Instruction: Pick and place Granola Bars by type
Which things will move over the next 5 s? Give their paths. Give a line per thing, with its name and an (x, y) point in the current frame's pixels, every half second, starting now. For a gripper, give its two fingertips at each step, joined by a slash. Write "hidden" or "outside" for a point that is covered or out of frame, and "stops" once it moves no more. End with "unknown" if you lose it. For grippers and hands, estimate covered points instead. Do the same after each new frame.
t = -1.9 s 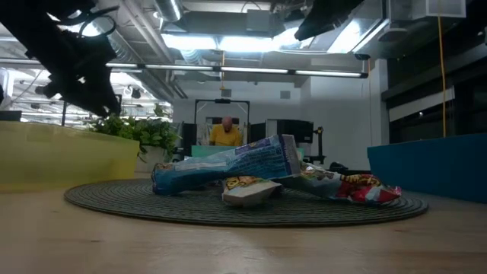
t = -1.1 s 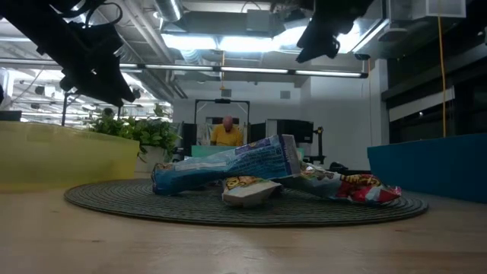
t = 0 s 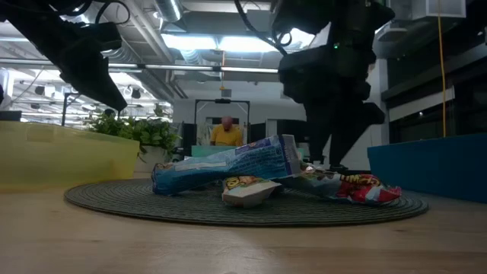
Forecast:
round dark woven placemat: (246, 202) (246, 202) (245, 202) (242, 202) (232, 202) (223, 203) (219, 203) stops
blue granola bar: (229, 164) (229, 164) (227, 164) (221, 164) (209, 164) (198, 163) (192, 163) stops
red Chewy granola bar: (336, 186) (336, 186) (335, 186) (331, 187) (319, 187) (308, 187) (302, 186) stops
white and yellow granola bar: (250, 191) (250, 191) (248, 191) (238, 191) (219, 191) (202, 191) (193, 192) stops
green and silver granola bar: (304, 174) (304, 174) (304, 175) (303, 177) (299, 175) (295, 173) (283, 158) (282, 126) (266, 75) (260, 2) hidden
silver and blue granola bar: hidden hidden hidden hidden (263, 165) (257, 165) (253, 164) stops
robot's left gripper: (123, 109)/(125, 106) (124, 108)/(126, 104) (126, 106)/(129, 102) (126, 106)/(129, 102) (127, 106)/(130, 101) (127, 106)/(130, 101) (127, 106)/(130, 101) (127, 105)/(131, 101) (128, 105)/(132, 101) (129, 104)/(133, 100) (129, 102)/(136, 98)
robot's right gripper: (315, 156)/(334, 164) (318, 176)/(337, 181) (315, 174)/(334, 181) (317, 192)/(337, 196) (322, 194)/(331, 196) (325, 195)/(326, 195) (303, 169)/(303, 169) (312, 134)/(313, 134) (285, 87)/(285, 87) outside outside

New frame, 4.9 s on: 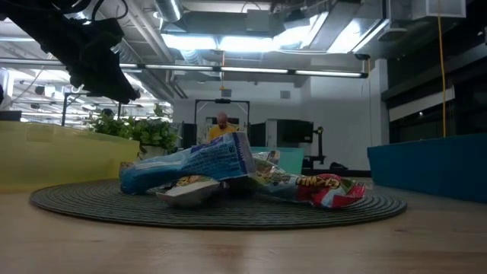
green and silver granola bar: hidden hidden hidden hidden hidden (368, 55) (404, 116) (431, 146) hidden hidden hidden
robot's right gripper: outside outside outside outside outside (374, 40)/(374, 41) (402, 106)/(402, 106) (437, 141)/(437, 141) (465, 154)/(465, 154) (460, 164)/(460, 164) (459, 173)/(462, 174)

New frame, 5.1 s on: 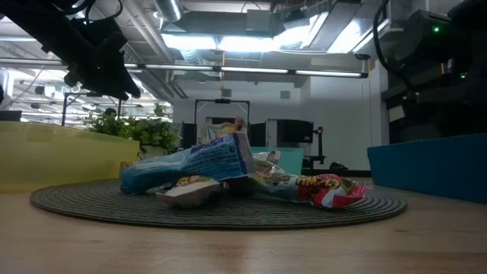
silver and blue granola bar: (253, 164) (253, 164) (253, 164) (253, 164) (253, 164) (253, 164) (253, 164) (253, 164) (253, 164) (250, 166) (252, 151)
robot's right gripper: (455, 173)/(460, 174) (454, 163)/(462, 166) (389, 98)/(393, 103) (349, 59)/(343, 66) (339, 68)/(333, 75) (312, 64)/(305, 72) (262, 75)/(263, 94) (265, 128)/(274, 144) (269, 154)/(277, 168) (265, 161)/(269, 167) (272, 163)/(273, 163)

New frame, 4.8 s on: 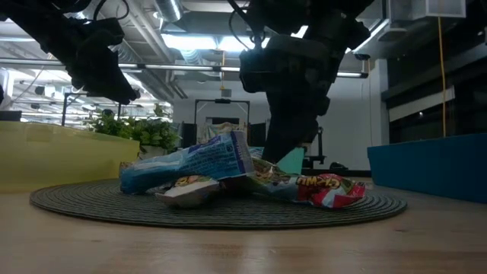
silver and blue granola bar: (248, 167) (258, 127) (269, 80) (273, 24) hidden hidden hidden (409, 52) (435, 93) hidden hidden
robot's right gripper: (267, 164)/(267, 164) (288, 139)/(288, 139) (296, 73)/(296, 73) (309, 7)/(309, 7) outside outside outside (434, 33)/(434, 33) (476, 75)/(476, 75) outside outside

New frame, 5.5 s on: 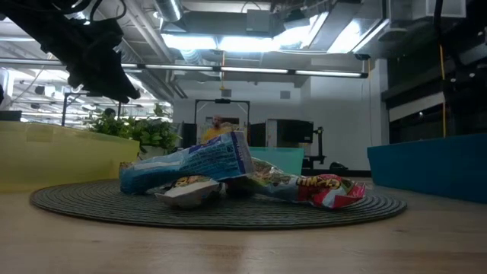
robot's left gripper: (129, 101)/(137, 97) (125, 106)/(134, 103) (123, 118)/(132, 116) (133, 109)/(142, 102) (154, 11)/outside outside outside outside outside stops
robot's right gripper: outside outside outside (437, 101)/(429, 109) (369, 86)/(364, 93) (345, 96)/(331, 102) (283, 98)/(269, 96) (285, 141)/(263, 134) (266, 163)/(245, 154) (274, 173)/(252, 166) (259, 174)/(245, 169)

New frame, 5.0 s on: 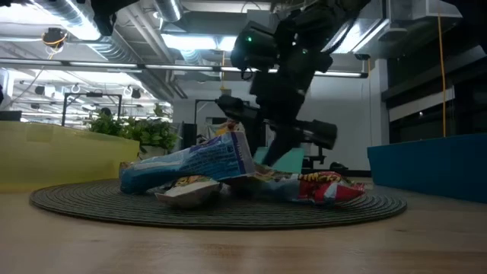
round dark woven placemat: (218, 203) (218, 203) (218, 203) (218, 203) (218, 203) (233, 204) (253, 205) (270, 206) (286, 206) (301, 207) (304, 207)
blue granola bar: (189, 163) (189, 163) (189, 163) (189, 163) (189, 163) (200, 163) (216, 163) (229, 164) (241, 164) (253, 164) (255, 164)
red Chewy granola bar: (300, 186) (300, 186) (300, 186) (300, 186) (300, 186) (312, 186) (330, 187) (345, 188) (359, 189) (373, 190) (374, 190)
white and yellow granola bar: (191, 192) (191, 192) (191, 192) (191, 192) (191, 192) (201, 192) (217, 193) (232, 193) (246, 193) (259, 193) (260, 193)
robot's left gripper: outside (150, 18)/outside (158, 70)/(150, 58) (160, 119)/(145, 122) (185, 141)/(161, 150) (193, 153)/(169, 163) (192, 157)/(175, 164) (215, 130)/(199, 139) (209, 155)/(188, 165) (214, 157)/(196, 166) (220, 134)/(205, 142)
robot's right gripper: (259, 174)/(245, 169) (226, 130)/(219, 127) (259, 96)/(258, 96) (273, 73)/(272, 73) (273, 73)/(273, 73) (273, 73)/(273, 74) stops

